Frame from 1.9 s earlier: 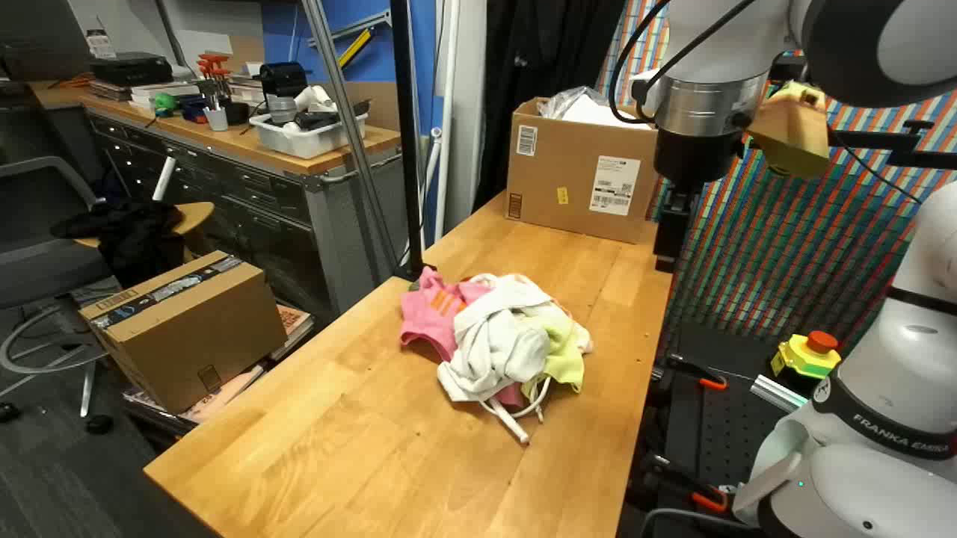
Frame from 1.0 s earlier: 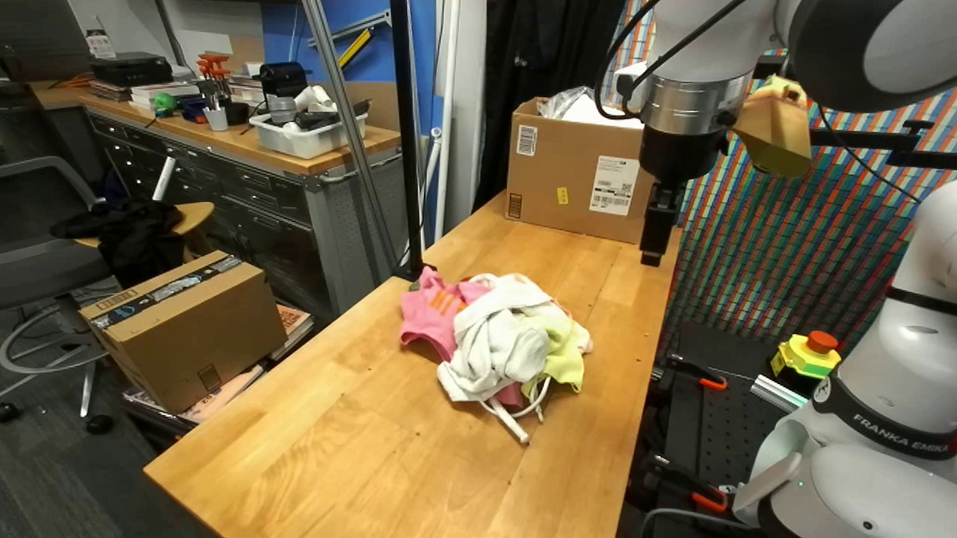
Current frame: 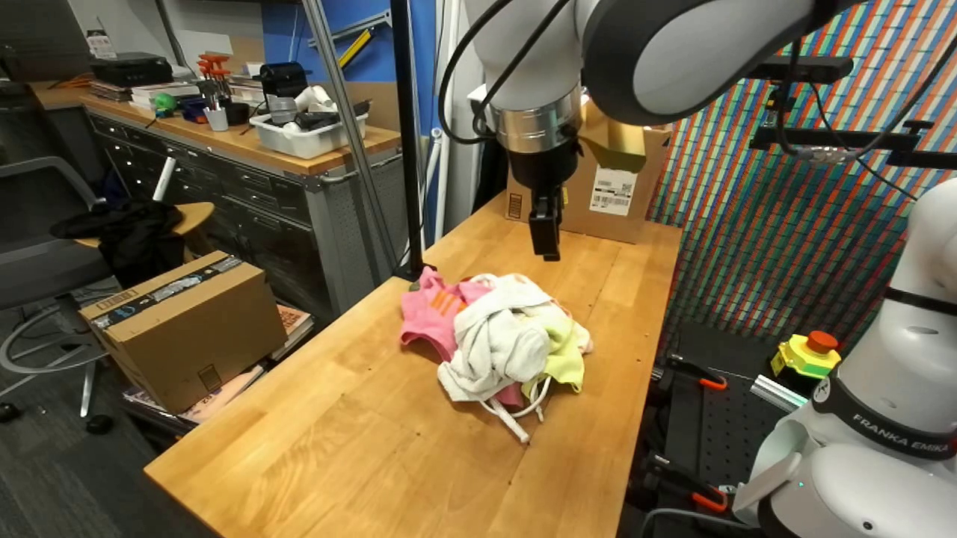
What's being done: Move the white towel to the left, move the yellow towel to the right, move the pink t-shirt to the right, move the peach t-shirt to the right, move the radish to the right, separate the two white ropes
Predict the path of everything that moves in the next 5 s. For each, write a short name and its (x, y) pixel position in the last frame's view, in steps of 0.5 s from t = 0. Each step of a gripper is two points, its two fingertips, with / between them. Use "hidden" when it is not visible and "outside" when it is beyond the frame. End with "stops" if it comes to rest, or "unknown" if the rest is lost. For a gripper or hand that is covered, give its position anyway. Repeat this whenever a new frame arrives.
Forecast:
white towel: (495, 341) (495, 341) (495, 341) (495, 341) (495, 342) (495, 342) (495, 337) (484, 318) (469, 296) (454, 273) (395, 308)
gripper: (555, 207)/(551, 255) (517, 231)/(519, 277) (501, 259)/(505, 304) (493, 273)/(494, 316) (497, 280)/(496, 321) (498, 296)/(497, 317) (499, 299)/(499, 303) (489, 268)/(489, 271) (477, 215)/(476, 218) (458, 187)/(457, 192) (406, 225)/(406, 230)

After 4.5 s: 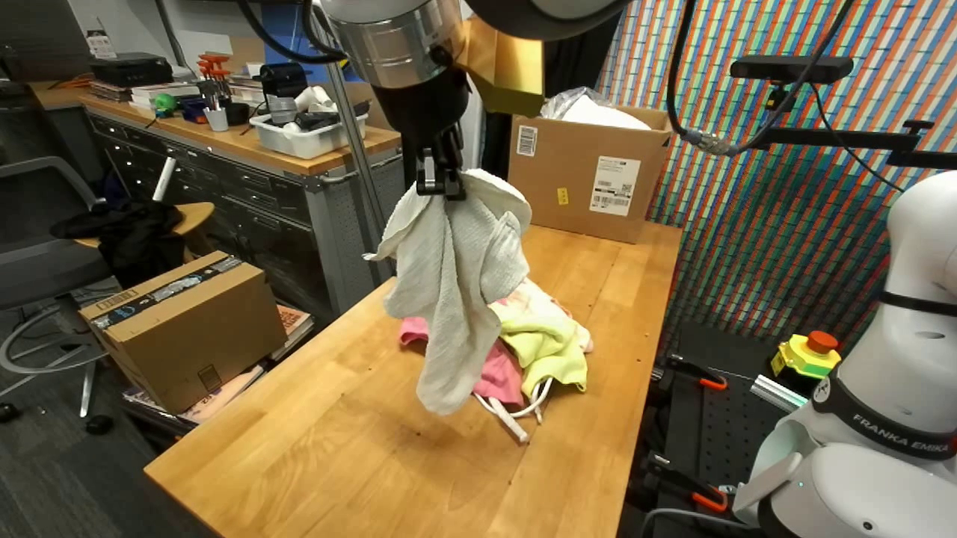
white towel: (453, 272) (391, 310) (329, 349) (281, 389) (289, 436) stops
gripper: (456, 188)/(455, 193) (401, 229)/(401, 234) (313, 285)/(311, 291) (267, 285)/(262, 289) (267, 262)/(241, 283) (325, 238)/(275, 293) (413, 231)/(381, 283) (497, 251)/(479, 298) (531, 279)/(528, 322) (532, 295)/(532, 336) (537, 298)/(537, 337)

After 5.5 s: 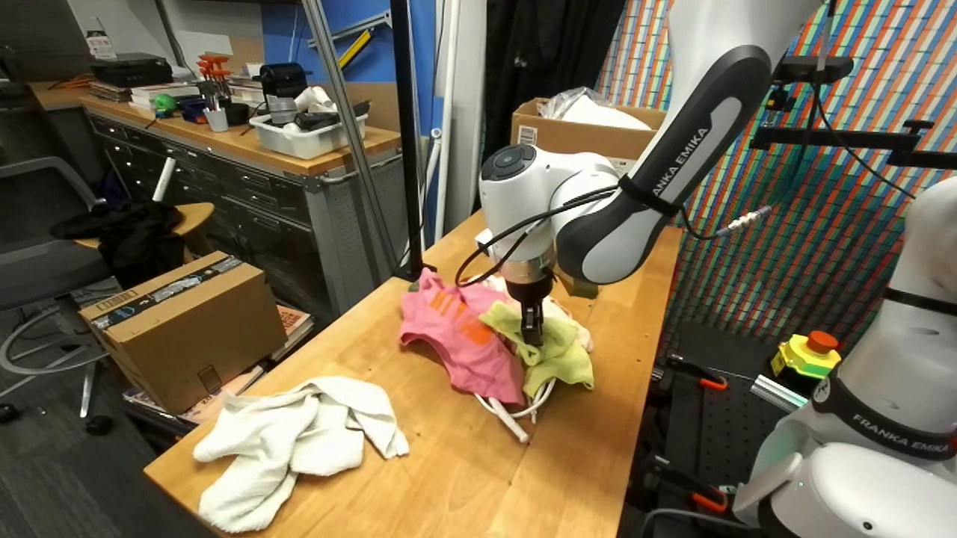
yellow towel: (546, 347) (547, 344) (547, 323) (539, 275) (530, 228) (525, 194) (531, 217) (538, 239) (541, 250) stops
gripper: (537, 314)/(536, 342) (539, 326)/(539, 331) (542, 280)/(542, 284) (530, 211)/(528, 214) (522, 156)/(519, 159) (524, 127)/(521, 129) (530, 117)/(527, 118) (557, 109)/(538, 117) (558, 117)/(522, 138) (542, 158)/(507, 188) (536, 208)/(505, 247)

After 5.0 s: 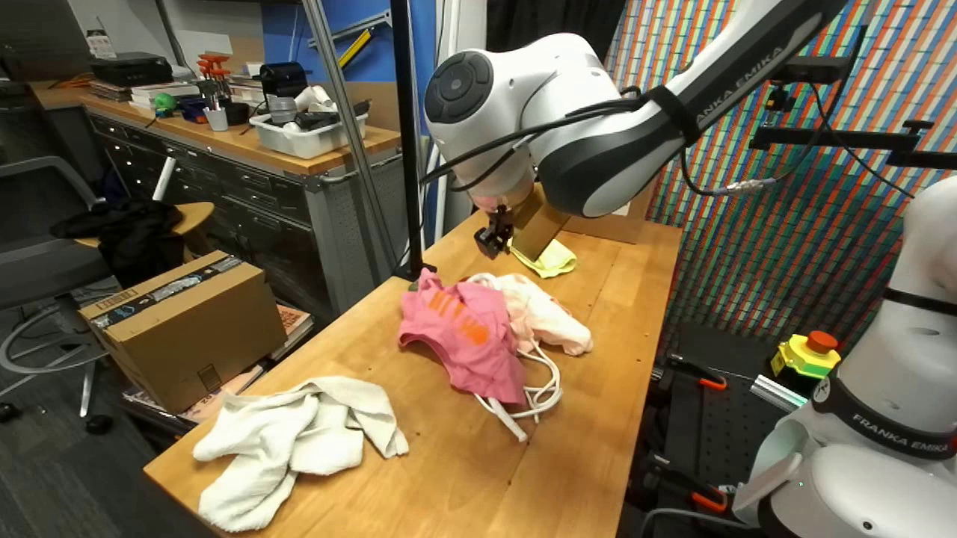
pink t-shirt: (462, 333) (462, 333) (462, 333) (462, 333) (462, 334) (462, 335) (462, 336) (463, 321) (464, 295) (465, 270) (481, 220)
gripper: (536, 208)/(505, 247) (504, 251)/(482, 299) (485, 287)/(469, 336) (488, 316)/(469, 359) (490, 322)/(472, 361) (491, 323)/(475, 359) (485, 325)/(470, 360) (484, 333)/(476, 351) (480, 330)/(479, 333) (473, 268)/(471, 271) (491, 202)/(488, 204)

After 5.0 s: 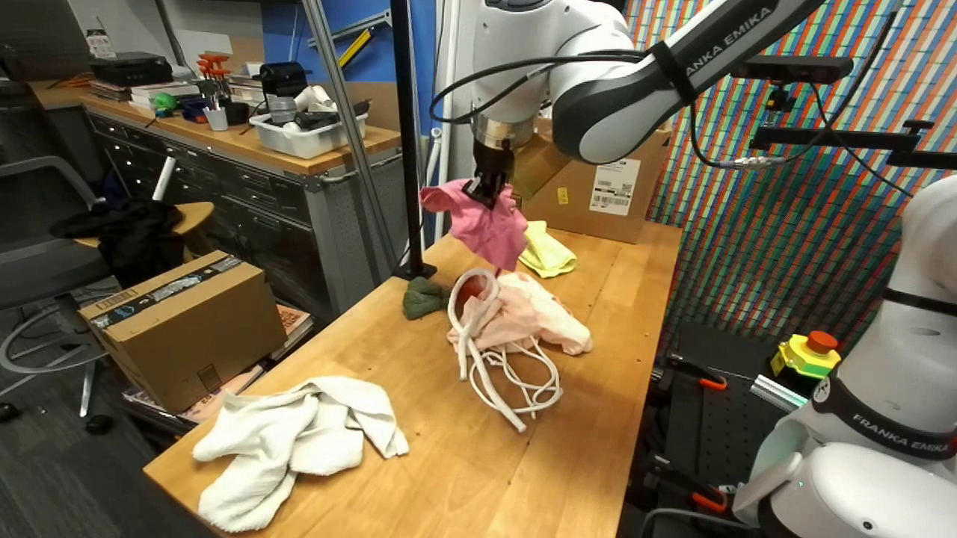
pink t-shirt: (481, 220) (532, 197) (591, 194) (615, 196) (639, 197) (633, 226) (627, 255) (625, 266) stops
gripper: (491, 202)/(488, 204) (542, 175)/(540, 177) (598, 170)/(595, 173) (639, 179)/(636, 181) (639, 181)/(637, 182) (645, 173)/(628, 183) (636, 173)/(603, 197) (591, 193)/(558, 225) (549, 221)/(519, 257) (530, 265)/(507, 303) (546, 299)/(528, 336)

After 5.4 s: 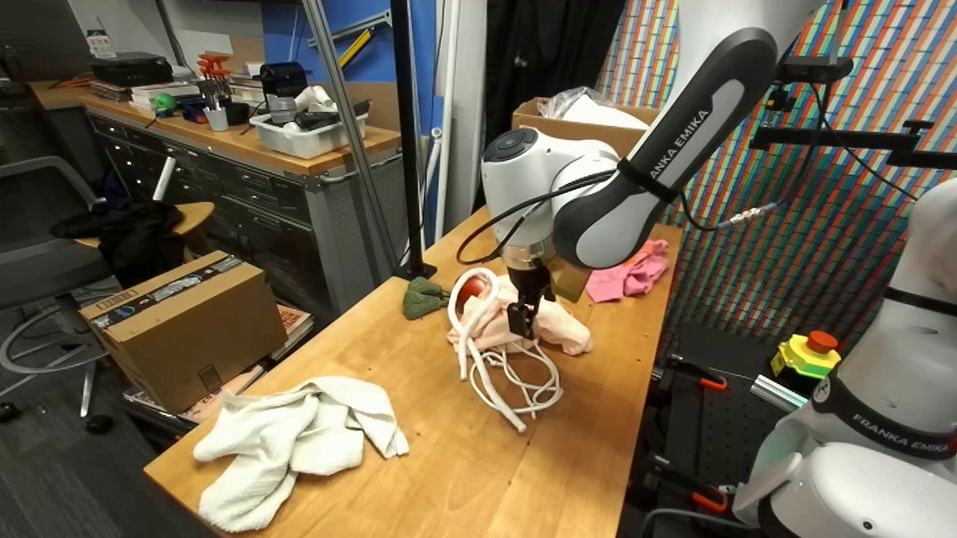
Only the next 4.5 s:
peach t-shirt: (520, 317) (520, 317) (520, 317) (519, 315) (519, 315) (517, 313) (514, 286) (511, 257) (509, 210) (508, 173)
thin white rope: (520, 378) (520, 378) (521, 373) (523, 369) (526, 368) (529, 362) (525, 347) (520, 332) (510, 319) (511, 311)
gripper: (548, 300)/(530, 335) (538, 306)/(519, 338) (532, 296)/(514, 325) (532, 294)/(515, 322) (530, 307)/(517, 328) (524, 311)/(520, 317) (523, 285)/(521, 288) (521, 242)/(518, 245) (523, 193)/(519, 196) (529, 156)/(525, 158)

